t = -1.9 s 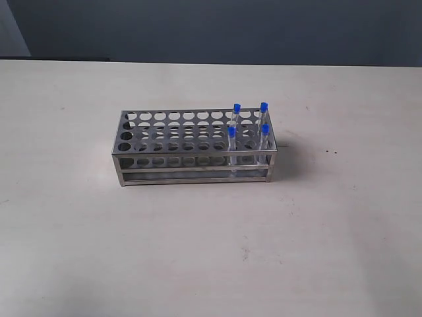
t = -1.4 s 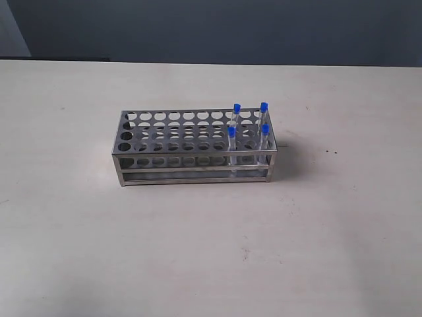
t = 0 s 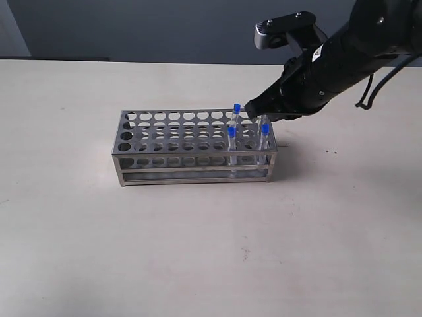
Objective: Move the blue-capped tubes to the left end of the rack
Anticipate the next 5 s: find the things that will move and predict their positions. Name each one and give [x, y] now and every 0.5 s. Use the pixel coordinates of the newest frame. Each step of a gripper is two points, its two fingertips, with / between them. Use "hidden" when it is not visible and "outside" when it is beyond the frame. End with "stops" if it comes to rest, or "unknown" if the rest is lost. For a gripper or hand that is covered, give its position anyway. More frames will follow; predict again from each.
blue-capped test tube: [262, 149] [265, 149] [265, 150] [267, 124] [208, 71] [146, 84] [127, 101] [129, 120] [131, 126] stops
robot's right gripper: [268, 115]/[268, 115] [256, 129]/[274, 122] [257, 140]/[268, 136] [261, 114]/[268, 111] [207, 50]/[216, 45] [126, 94]/[133, 89] [116, 93]/[123, 88] [116, 112]/[123, 107] [115, 103]/[134, 92] [194, 103]/[213, 92] [223, 148]/[241, 136]

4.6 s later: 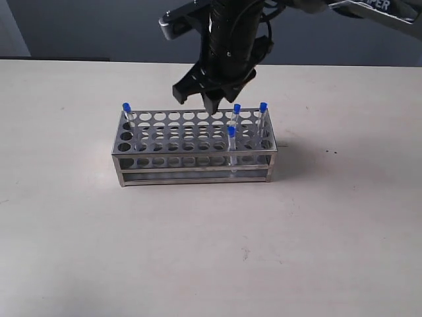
blue-capped test tube: [233, 151] [233, 148] [234, 145] [218, 139] [178, 129] [137, 119] [129, 111] [127, 104] [132, 121] [134, 127] [135, 127]
robot's right gripper: [202, 114]/[220, 102] [223, 152]/[241, 140] [223, 141]/[230, 136] [220, 108]/[228, 103] [153, 77]/[161, 73] [116, 103]/[123, 98] [116, 102]/[123, 97] [111, 86]/[119, 81] [120, 109]/[127, 104] [109, 115]/[124, 106] [196, 65]/[213, 54]

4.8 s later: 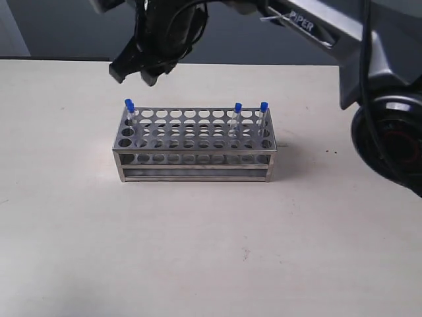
blue-capped test tube: [233, 126] [233, 126] [233, 126] [233, 126] [233, 126] [233, 126] [231, 127] [230, 127] [231, 126] [231, 126] [232, 106]
robot's right gripper: [140, 88]/[157, 77] [218, 90]/[234, 82] [217, 99]/[234, 91] [222, 112]/[239, 104] [223, 114]/[239, 106] [234, 122]/[235, 122] [232, 122]/[232, 122] [217, 117]/[228, 111] [215, 111]/[228, 104] [221, 123]/[230, 118] [220, 96]/[227, 93]

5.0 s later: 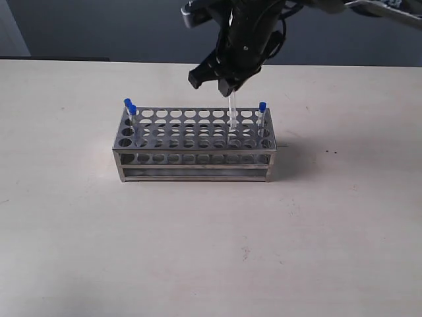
blue-capped test tube: [232, 106] [201, 81] [135, 97] [126, 103] [128, 120] [131, 137] stops
blue-capped test tube: [260, 125] [260, 125] [260, 125] [260, 125] [260, 125] [260, 125] [260, 125] [260, 125] [260, 125] [260, 125] [258, 103]
robot's right gripper: [220, 96]/[227, 93] [187, 68]/[194, 63] [122, 82]/[129, 78] [112, 89]/[119, 85] [118, 112]/[125, 108] [117, 125]/[124, 121] [108, 119]/[128, 109] [189, 75]/[208, 62] [237, 112]/[254, 101] [250, 111]/[268, 101] [251, 108]/[258, 104]

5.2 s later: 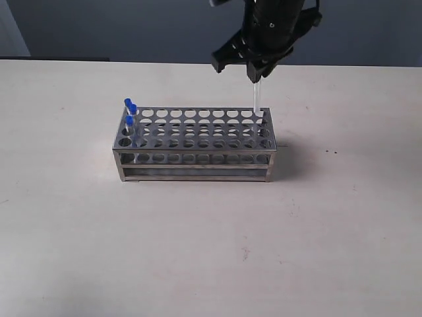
blue-capped test tube: [257, 92] [159, 95] [120, 110] [123, 125] [126, 145] stops
robot's right gripper: [246, 81]/[254, 76] [150, 80]/[158, 76] [110, 97]/[118, 92] [113, 117]/[121, 113] [119, 139]/[127, 134] [110, 146]/[128, 136] [90, 86]/[119, 74] outside outside outside outside

